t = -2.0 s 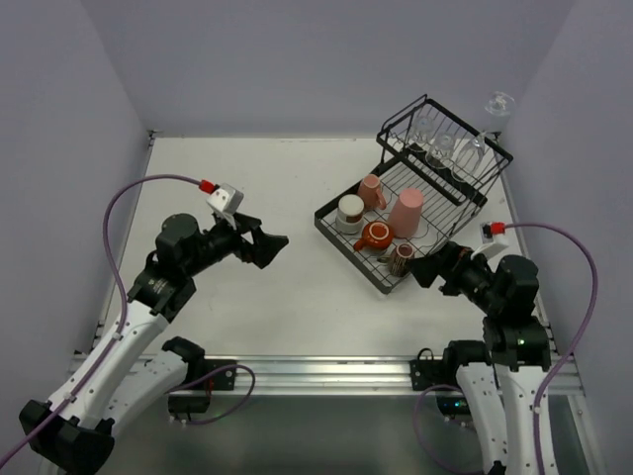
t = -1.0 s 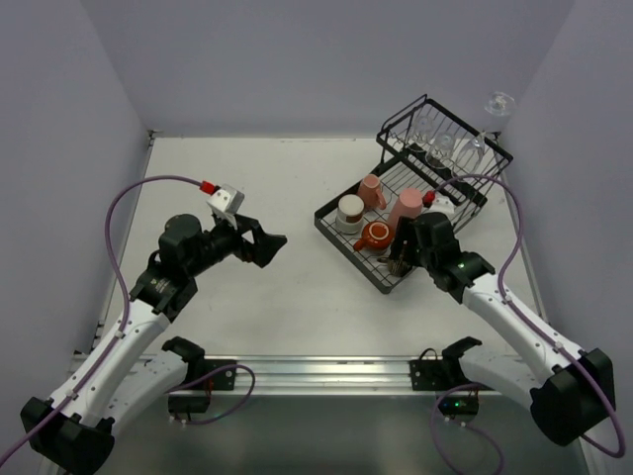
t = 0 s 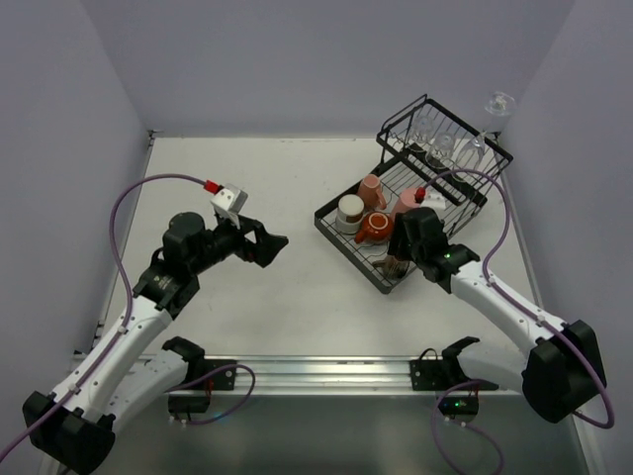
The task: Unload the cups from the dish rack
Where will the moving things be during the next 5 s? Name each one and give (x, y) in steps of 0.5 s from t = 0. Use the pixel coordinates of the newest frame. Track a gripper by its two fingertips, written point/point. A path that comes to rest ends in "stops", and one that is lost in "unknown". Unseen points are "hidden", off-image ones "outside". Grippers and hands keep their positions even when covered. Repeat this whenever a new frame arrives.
brown striped mug: (395, 264) (393, 265) (392, 264) (386, 244) (341, 242) (329, 241) (325, 233) (323, 233) (314, 226) (256, 181) (205, 202)
robot's left gripper: (260, 223)/(286, 239) (260, 223)/(286, 239) (260, 224)/(287, 239) (270, 230)/(293, 245) (288, 230)/(295, 239) (293, 234)/(303, 241) (302, 247)/(308, 255) (318, 245)/(322, 252) (320, 236)/(320, 236) (266, 185)/(267, 185) (211, 190)/(211, 190)
robot's right gripper: (394, 241)/(417, 245) (388, 246)/(414, 248) (388, 255)/(407, 256) (394, 238)/(414, 240) (348, 230)/(360, 232) (340, 230)/(348, 233) (339, 221)/(342, 226) (336, 225)/(338, 231) (336, 225)/(338, 233) (349, 249)/(365, 249) (350, 267)/(370, 262)

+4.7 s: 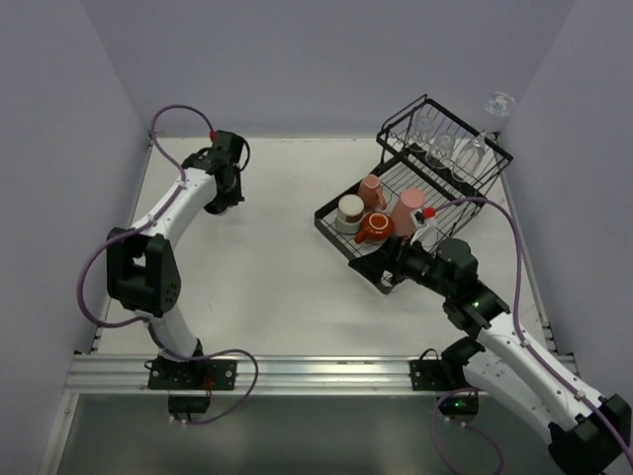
brown striped mug: (218, 203) (192, 202) (177, 202) stops
robot's left gripper: (228, 204)/(229, 204) (192, 191)/(192, 191) (188, 203)/(189, 202) (178, 204)/(195, 200) (159, 158)/(191, 146) (234, 183)/(264, 184) (260, 231)/(287, 245) (270, 239)/(297, 260) stops
robot's right gripper: (350, 262)/(369, 258) (351, 271)/(370, 263) (347, 279)/(367, 270) (347, 278)/(368, 271) (353, 252)/(381, 249) (363, 232)/(381, 234) (356, 233)/(368, 237) (357, 232)/(366, 237) (356, 234)/(366, 240) (366, 244)/(374, 249) (370, 246)/(379, 250)

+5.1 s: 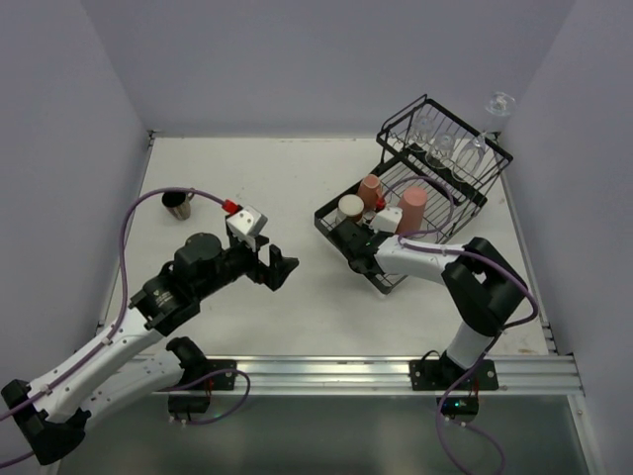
round red-orange mug: (375, 228) hidden hidden (383, 232) (364, 238) (355, 240) (352, 237) (337, 235) (288, 222) (242, 209) (229, 206)
robot's left gripper: (269, 239)/(297, 260) (268, 239)/(296, 259) (275, 243)/(302, 262) (309, 235)/(325, 247) (341, 241)/(347, 246) (344, 242)/(349, 247) (349, 238)/(356, 244) (350, 238)/(352, 240) (301, 200)/(303, 200) (253, 206)/(253, 206) (235, 197)/(236, 197)
robot's right gripper: (370, 246)/(379, 250) (373, 243)/(377, 244) (376, 242)/(381, 244) (374, 250)/(378, 252) (355, 259)/(358, 259) (355, 261)/(357, 261) (347, 258)/(349, 259) (341, 257)/(343, 257) (338, 265)/(349, 264) (341, 276)/(354, 272) (340, 283)/(354, 279)

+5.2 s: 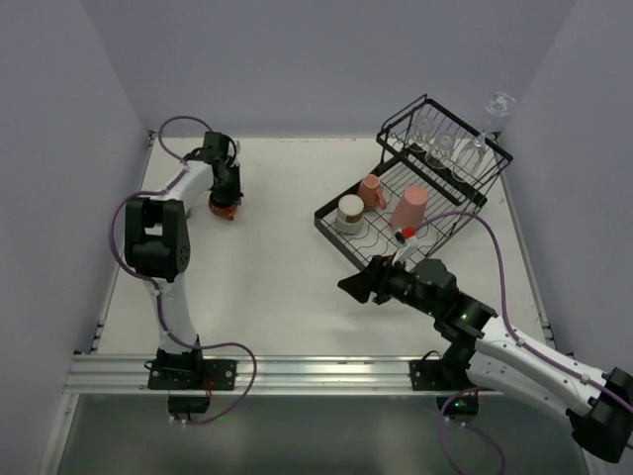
white cup with brown band: (349, 214) (349, 214) (349, 214) (349, 214) (349, 214) (348, 213) (344, 209) (323, 219) (311, 220) (294, 160) (262, 198)
robot's left gripper: (238, 203)/(239, 203) (233, 201)/(240, 201) (221, 186)/(251, 183) (249, 173)/(277, 175) (256, 235)/(280, 240) (264, 240)/(285, 245) (278, 235)/(292, 238) (297, 239)/(306, 244) (305, 226)/(306, 226) (296, 164)/(296, 164) (270, 204)/(270, 205)
robot's right gripper: (339, 283)/(354, 279) (340, 277)/(359, 273) (338, 242)/(370, 240) (337, 213)/(372, 215) (336, 209)/(370, 211) (336, 205)/(361, 206) (351, 196)/(376, 199) (328, 210)/(345, 215) (320, 216)/(332, 221) (326, 227)/(344, 231) (336, 242)/(360, 241)

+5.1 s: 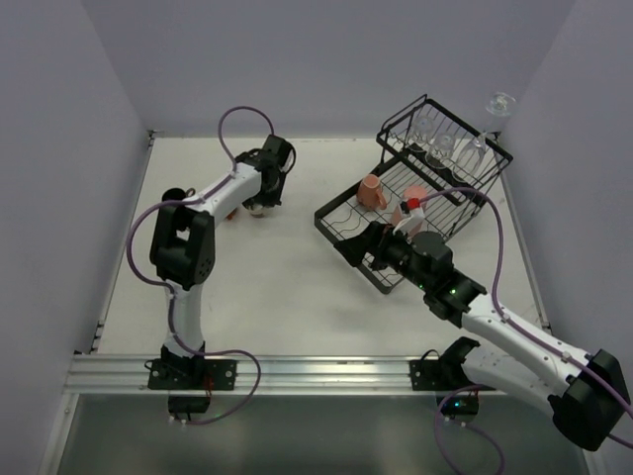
tall pink tumbler: (409, 211) (409, 211) (409, 211) (409, 211) hidden hidden hidden hidden hidden (344, 213) (297, 225)
robot's left gripper: (267, 205)/(267, 205) (263, 201)/(268, 202) (250, 192)/(280, 202) (244, 140)/(281, 145) (243, 211)/(273, 225) (253, 223)/(280, 244) (254, 224)/(282, 244) (254, 223)/(282, 244) (257, 224)/(285, 243) (266, 223)/(290, 239) (274, 248)/(292, 253)
robot's right gripper: (336, 243)/(360, 243) (331, 252)/(355, 250) (338, 240)/(368, 240) (362, 223)/(398, 227) (384, 209)/(419, 218) (395, 197)/(429, 209) (395, 189)/(427, 200) (398, 192)/(420, 201) (393, 195)/(417, 204) (345, 199)/(367, 203) (309, 216)/(324, 217)

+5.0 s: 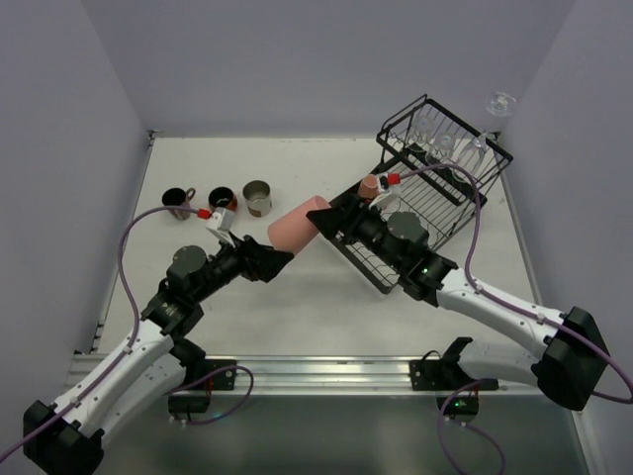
tall pink tumbler: (299, 226) (281, 214) (244, 181) (189, 231) stops
robot's left gripper: (273, 247)/(291, 253) (282, 238)/(283, 239) (251, 192)/(252, 192) (205, 237)/(206, 237) (202, 231)/(202, 231) (190, 237)/(204, 236) (173, 222)/(202, 219) (161, 186)/(199, 178) (218, 194)/(253, 199) (245, 215)/(274, 233) (253, 219)/(282, 240)
robot's right gripper: (310, 213)/(325, 214) (307, 219)/(318, 221) (314, 232)/(334, 234) (320, 240)/(344, 238) (320, 243)/(344, 240) (317, 246)/(342, 243) (318, 244)/(343, 241) (331, 236)/(361, 233) (356, 220)/(380, 213) (353, 195)/(380, 190) (356, 192)/(388, 191)

